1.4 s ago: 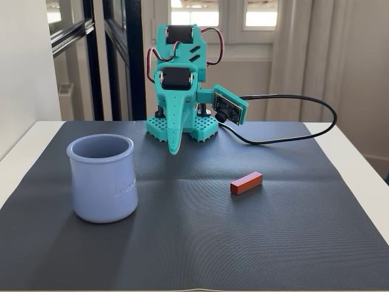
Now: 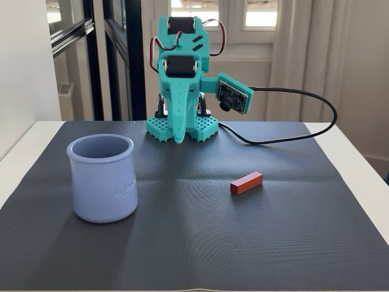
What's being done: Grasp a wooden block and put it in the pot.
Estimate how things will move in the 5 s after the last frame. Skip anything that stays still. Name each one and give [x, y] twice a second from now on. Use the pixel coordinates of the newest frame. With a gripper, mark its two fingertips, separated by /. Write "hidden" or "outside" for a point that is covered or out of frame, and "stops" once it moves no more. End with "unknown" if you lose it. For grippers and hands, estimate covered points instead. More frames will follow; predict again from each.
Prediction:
red wooden block: [246, 183] [246, 183] [246, 183] [246, 183] [246, 183] [247, 184] [249, 185] [242, 183] [211, 162] [165, 132] [117, 118]
gripper: [179, 138]/[179, 138] [231, 116]/[224, 113] [273, 136]/[260, 139] [265, 160]/[249, 159] [268, 179]/[251, 176] [259, 189]/[243, 184] [258, 189]/[252, 187] [258, 189]/[252, 188] [216, 165]/[208, 165] [160, 135]/[151, 134] [116, 119]/[108, 118]

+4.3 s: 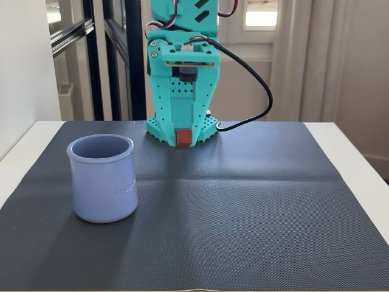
red wooden block: [184, 138] [136, 124] [103, 118] [97, 122] hidden hidden hidden hidden hidden hidden hidden
gripper: [188, 144]/[180, 144] [123, 120]/[115, 119] [109, 128]/[102, 127] [104, 129]/[92, 127] [113, 128]/[112, 128] [127, 91]/[127, 91] [175, 116]/[175, 116] [183, 144]/[183, 144] [183, 151]/[183, 151] stops

